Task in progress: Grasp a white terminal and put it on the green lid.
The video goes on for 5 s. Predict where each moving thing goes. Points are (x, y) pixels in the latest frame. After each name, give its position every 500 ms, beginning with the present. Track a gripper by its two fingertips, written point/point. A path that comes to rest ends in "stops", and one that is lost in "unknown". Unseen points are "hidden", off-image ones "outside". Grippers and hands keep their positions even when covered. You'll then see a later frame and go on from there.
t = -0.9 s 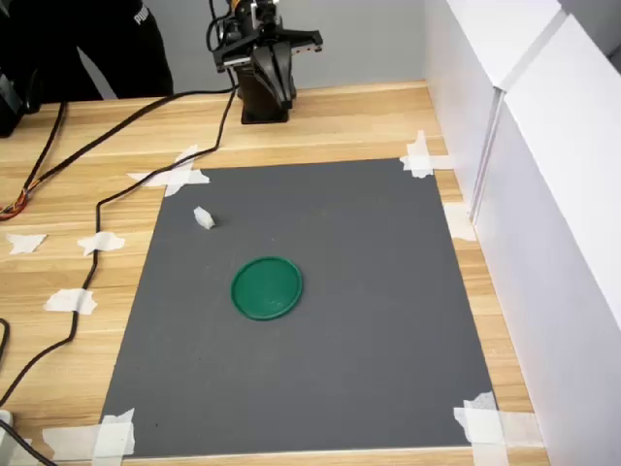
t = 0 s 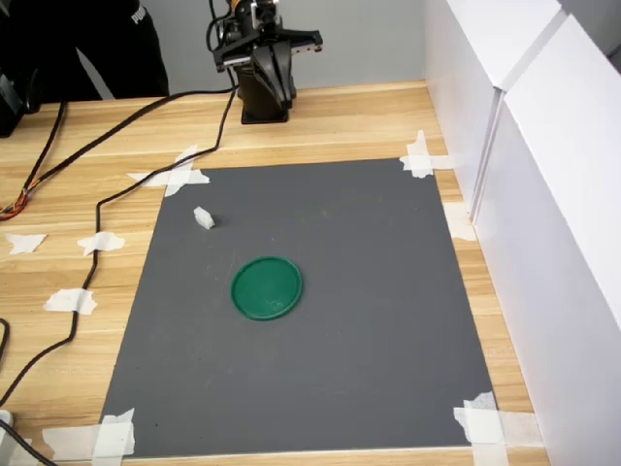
gripper: (287, 108)/(287, 108) (282, 101)/(282, 101) (271, 114)/(271, 114) (264, 107)/(264, 107) (253, 119)/(222, 133) (216, 115)/(166, 139) (205, 133)/(157, 159) (211, 166)/(171, 192) (215, 185)/(176, 212) (220, 196)/(184, 223) (222, 208)/(187, 235)

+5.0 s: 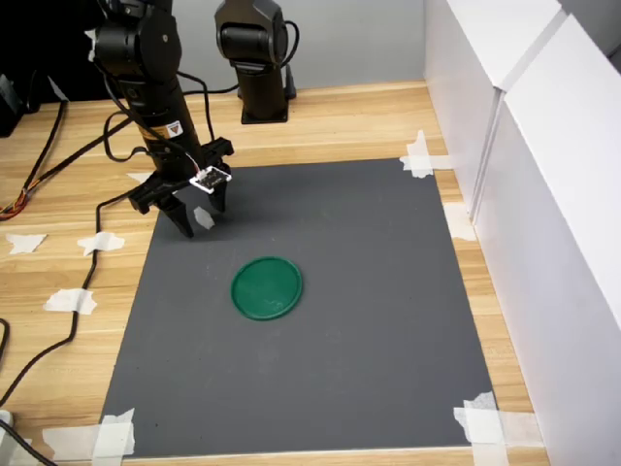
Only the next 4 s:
white terminal: (204, 217) (205, 217) (201, 202) (244, 188) (259, 255) (264, 271) (261, 276) stops
gripper: (222, 208)/(187, 235) (217, 214)/(196, 232) (206, 206)/(200, 210) (236, 191)/(229, 195) (260, 256)/(254, 261) (266, 270)/(258, 278) (291, 257)/(257, 287) (270, 178)/(249, 184) (252, 125)/(252, 125)

